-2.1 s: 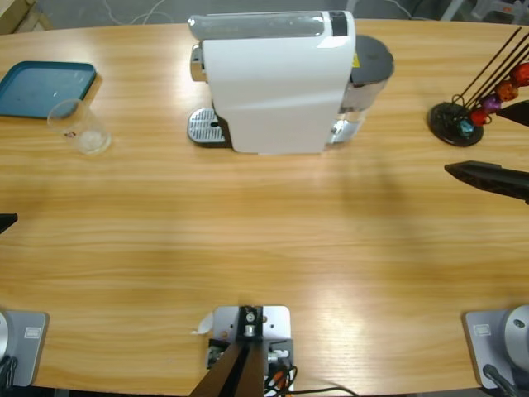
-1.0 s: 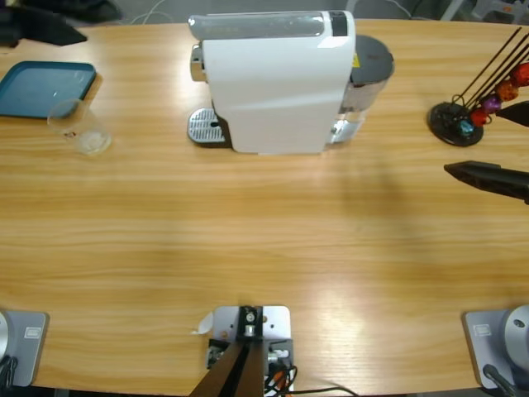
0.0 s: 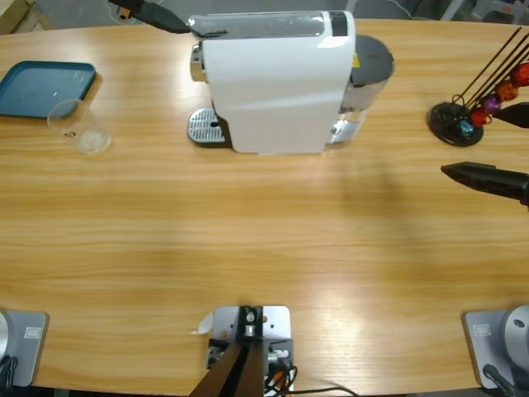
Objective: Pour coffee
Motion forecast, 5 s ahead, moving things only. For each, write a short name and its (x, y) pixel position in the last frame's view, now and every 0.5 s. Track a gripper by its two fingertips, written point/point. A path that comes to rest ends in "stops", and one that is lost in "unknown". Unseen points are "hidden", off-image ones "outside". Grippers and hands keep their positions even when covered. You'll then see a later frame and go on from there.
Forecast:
silver coffee machine lever: (256, 26) (256, 26) (265, 21) (288, 8) (318, 10) stops
robot's left gripper: (182, 11)/outside (191, 10)/(194, 6) (186, 16)/(186, 16) outside outside (70, 14)/(111, 64) (52, 22)/(91, 76) (52, 23)/(91, 75) (54, 28)/(93, 79) (56, 35)/(94, 87) (58, 42)/(96, 93)
robot's right gripper: (470, 170)/(516, 119) (469, 171)/(514, 119) (469, 171)/(514, 119) (469, 171)/(514, 119) (483, 156)/outside outside (522, 78)/outside (514, 87)/outside (520, 84)/outside outside outside

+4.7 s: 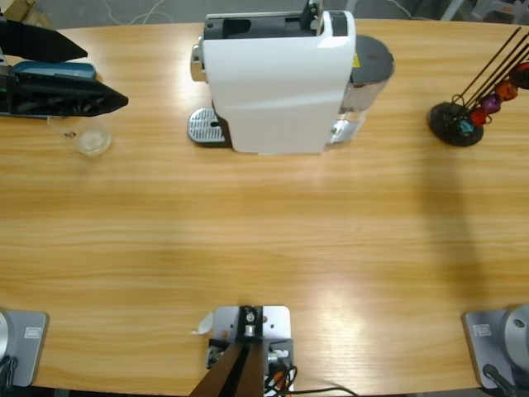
red coffee capsule: (522, 74) (522, 75) (525, 71) hidden hidden hidden (214, 2) (222, 7) (229, 16) hidden hidden
robot's left gripper: (57, 38)/(95, 89) (58, 42)/(96, 93) (60, 50)/(98, 101) (62, 59)/(100, 110) (64, 68)/(102, 118) (15, 72)/(50, 130) outside/(20, 169) outside/(23, 171) outside/(24, 171) outside/(25, 168) outside/(24, 166)
robot's right gripper: outside outside outside outside outside outside outside (251, 0)/(251, 0) (251, 14)/(251, 14) (246, 50)/outside outside

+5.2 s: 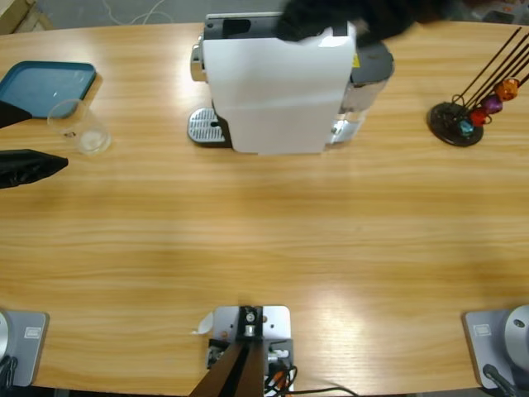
silver coffee machine lever: (318, 10) (318, 10) (317, 10) (307, 10) (288, 12) (264, 16) (254, 20) (256, 25) stops
robot's left gripper: outside/(22, 163) outside/(13, 156) outside/(13, 156) outside/(15, 159) outside/(19, 166) outside/(20, 166) outside/(21, 166) outside/(23, 168) outside/(24, 159) outside/(30, 122) (15, 126)/(72, 125)
robot's right gripper: (319, 19)/(319, 19) outside outside outside outside (220, 2)/(220, 2) (225, 19)/(225, 19) (191, 20)/(255, 30) outside outside (377, 27)/(441, 3)

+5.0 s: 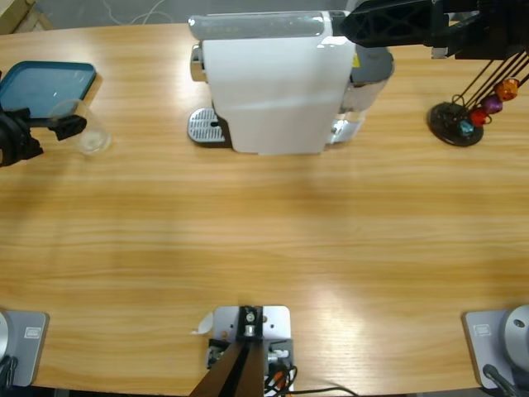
clear plastic cup: (79, 127) (79, 127) (76, 127) (83, 125) (116, 111) (149, 102) (175, 106) (185, 108) (188, 105) (195, 104) (196, 106)
robot's left gripper: (15, 126)/(72, 125) (37, 128)/(90, 126) (60, 129)/(74, 129) (67, 129)/(67, 129) (105, 115)/(105, 115) (140, 96)/(140, 96) (171, 94)/(171, 94) (177, 107)/(177, 107) (185, 101)/(185, 101) (191, 102)/(191, 102) (187, 94)/(198, 111)
robot's right gripper: (377, 27)/(441, 3) (370, 40)/(433, 14) (361, 50)/(423, 24) (359, 55)/(421, 28) (357, 77)/(416, 50) (379, 86)/(438, 55) (469, 109)/(518, 71) (472, 107)/(521, 70) (469, 113)/(517, 76) (464, 115)/(513, 79) (464, 115)/(512, 79)

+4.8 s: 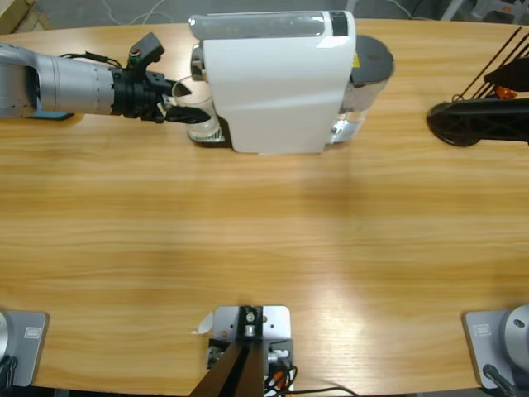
robot's left gripper: (191, 102)/(193, 104) (187, 94)/(199, 112) (187, 94)/(199, 112) (184, 89)/(202, 117) (193, 94)/(213, 126) (181, 91)/(204, 124) (170, 82)/(193, 117) (116, 85)/(145, 125) (92, 100)/(123, 141) (102, 110)/(132, 150) (103, 110)/(133, 151)
robot's right gripper: (464, 115)/(512, 79) (464, 115)/(512, 79) (464, 114)/(512, 79) (462, 117)/(510, 83) (460, 118)/(508, 85) (459, 118)/(508, 84) (457, 117)/(511, 80) (493, 75)/(493, 75) outside outside outside

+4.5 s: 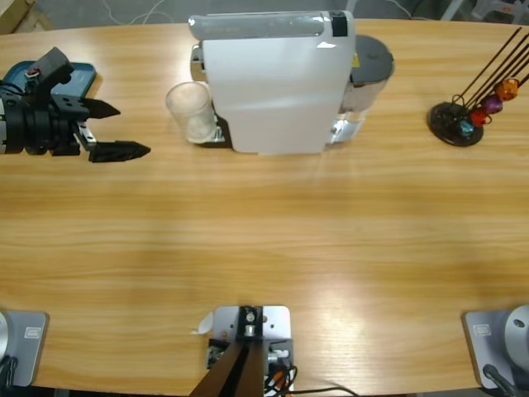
robot's left gripper: (102, 110)/(132, 150) (103, 110)/(133, 151) (104, 111)/(133, 151) (105, 112)/(134, 153) (106, 113)/(135, 154) (106, 113)/(135, 154) (106, 115)/(134, 156) (105, 113)/(134, 155) (107, 105)/(135, 149) (117, 106)/(141, 153) (117, 106)/(141, 153)
robot's right gripper: outside outside outside outside (351, 15)/(351, 15) outside outside (341, 8)/outside (406, 102)/(465, 55) (421, 223)/(462, 169) (432, 229)/(471, 175)

